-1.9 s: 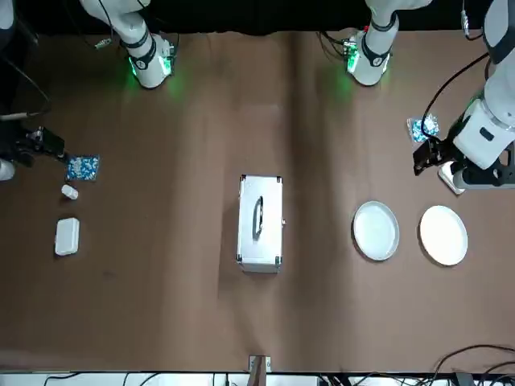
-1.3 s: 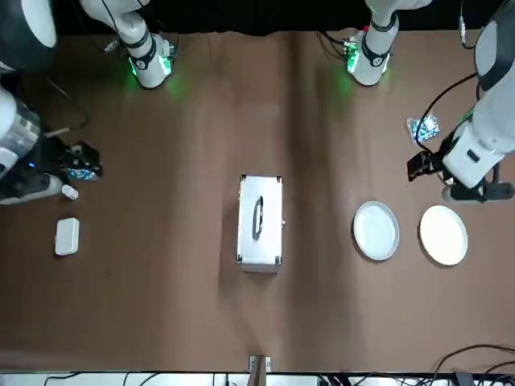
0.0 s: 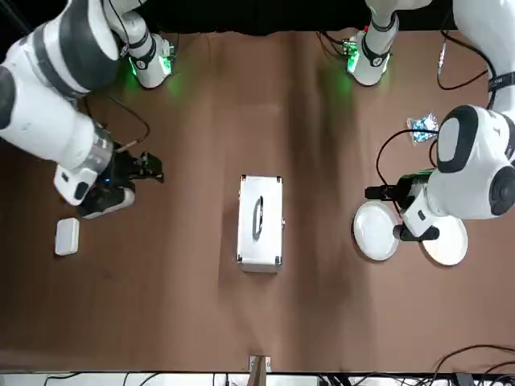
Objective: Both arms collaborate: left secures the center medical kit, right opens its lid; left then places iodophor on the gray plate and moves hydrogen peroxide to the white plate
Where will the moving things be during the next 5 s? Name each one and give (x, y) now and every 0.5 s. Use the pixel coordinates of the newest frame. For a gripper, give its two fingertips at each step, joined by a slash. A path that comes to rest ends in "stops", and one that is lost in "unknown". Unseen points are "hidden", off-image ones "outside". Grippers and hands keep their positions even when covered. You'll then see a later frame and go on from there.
left gripper: (163, 181)/(162, 176) (184, 177)/(184, 172) (200, 180)/(200, 175) (213, 184)/(213, 179) (222, 192)/(222, 187) (230, 200)/(230, 195) (235, 204)/(236, 199) (237, 204)/(238, 199) (238, 205)/(238, 201) (238, 210)/(239, 205) (238, 212)/(239, 207)
right gripper: (366, 191)/(366, 196) (358, 193)/(358, 198) (353, 195)/(353, 200) (346, 196)/(346, 201) (339, 198)/(339, 203) (330, 204)/(330, 209) (324, 209)/(324, 214) (320, 212)/(320, 217) (318, 213)/(318, 218) (318, 213)/(318, 218) (312, 212)/(312, 218)

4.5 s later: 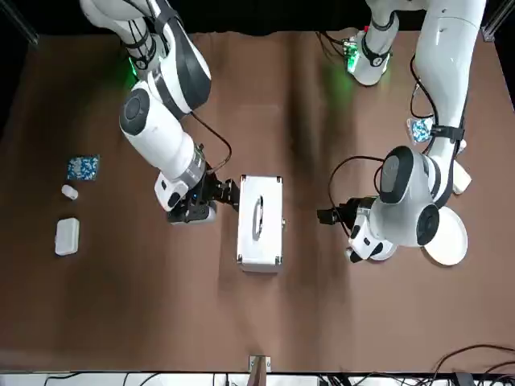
left gripper: (238, 210)/(239, 205) (238, 212)/(239, 207) (238, 212)/(239, 207) (240, 210)/(241, 206) (243, 207)/(244, 203) (242, 208)/(243, 203) (242, 208)/(243, 203) (245, 206)/(246, 201) (252, 201)/(254, 196) (267, 197)/(272, 192) (265, 202)/(274, 199)
right gripper: (318, 213)/(318, 218) (311, 212)/(311, 217) (313, 211)/(305, 227) (310, 216)/(302, 241) (299, 223)/(299, 257) (287, 216)/(288, 249) (282, 213)/(283, 242) (281, 215)/(282, 237) (282, 219)/(282, 231) stops

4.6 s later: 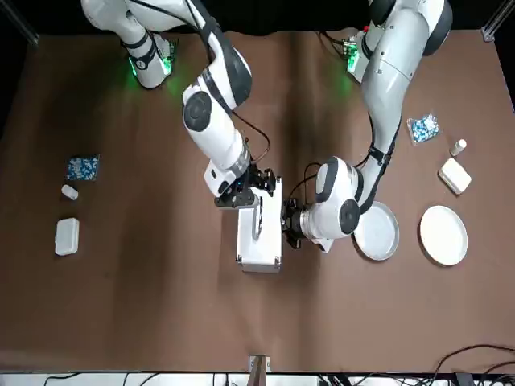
left gripper: (268, 196)/(275, 192) (264, 204)/(273, 201) (260, 211)/(271, 210) (256, 216)/(269, 215) (253, 218)/(266, 217) (252, 220)/(264, 219) (253, 220)/(262, 219) (255, 220)/(259, 219) (253, 219)/(257, 218) (249, 217)/(253, 216) (243, 216)/(246, 214)

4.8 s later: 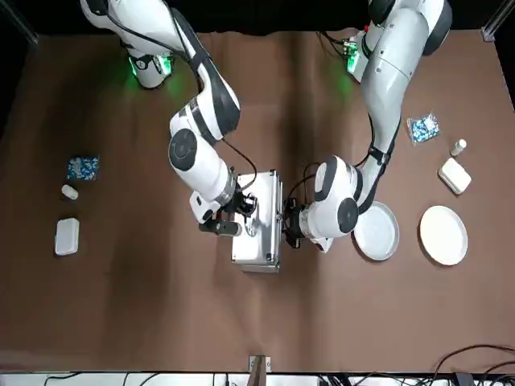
silver medical kit lid with handle: (254, 218) (245, 215) (235, 211) (227, 209) stops
left gripper: (247, 216)/(251, 215) (236, 215)/(238, 212) (225, 213)/(226, 209) (216, 212)/(216, 208) (211, 215)/(211, 211) (207, 217)/(207, 212) (203, 216)/(203, 211) (176, 211)/(176, 206) (134, 203)/(134, 199) (92, 195)/(91, 191) (62, 201)/(62, 196)
right gripper: (282, 219)/(282, 231) (282, 219)/(282, 231) (282, 219)/(282, 231) (282, 215)/(283, 232) (285, 205)/(284, 234) (288, 195)/(286, 228) (282, 188)/(282, 221) (274, 186)/(276, 218) (268, 185)/(268, 217) (261, 185)/(261, 216) (258, 185)/(257, 215)

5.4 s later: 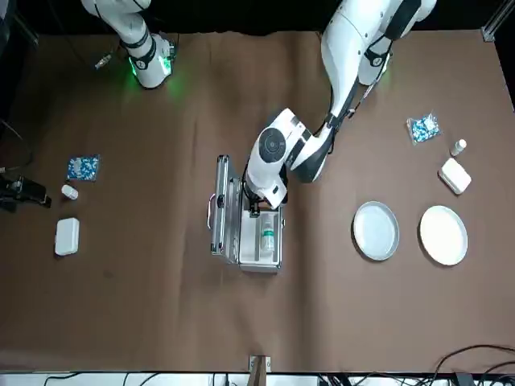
brown iodophor bottle with orange cap: (262, 200) (262, 200) (262, 200) (262, 200) (262, 200) (262, 200) (264, 205) (268, 214) (286, 225) (322, 233) (352, 228)
left gripper: (51, 205)/(50, 200) (49, 202)/(48, 197) (44, 186)/(43, 181) (41, 173)/(40, 169) (40, 169)/(39, 164) (44, 170)/(43, 165) (49, 173)/(49, 168) (50, 174)/(50, 169) (51, 175)/(51, 170) (54, 175)/(54, 170) (60, 175)/(60, 170)
right gripper: (256, 184)/(255, 214) (256, 184)/(255, 214) (255, 185)/(255, 211) (256, 187)/(255, 210) (257, 190)/(256, 210) (258, 192)/(257, 208) (261, 197)/(259, 213) (265, 205)/(263, 222) (283, 217)/(280, 233) (321, 225)/(318, 242) (352, 219)/(350, 236)

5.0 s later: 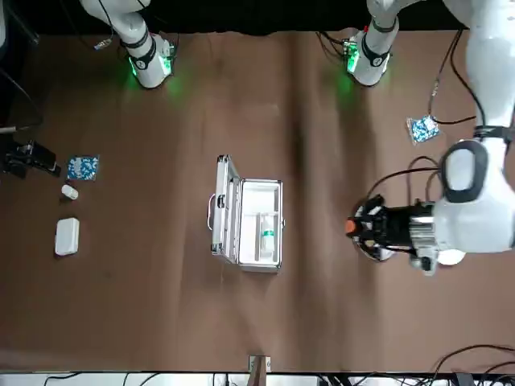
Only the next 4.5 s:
brown iodophor bottle with orange cap: (352, 228) (379, 225) (388, 230) (390, 232) (389, 225) (384, 225) (381, 225) stops
right gripper: (352, 219)/(350, 236) (378, 216)/(376, 233) (387, 220)/(385, 237) (390, 220)/(387, 236) (391, 213)/(387, 228) (387, 213)/(383, 228) (383, 212)/(380, 230) (381, 208)/(378, 232) (384, 205)/(383, 236) (387, 199)/(383, 232)

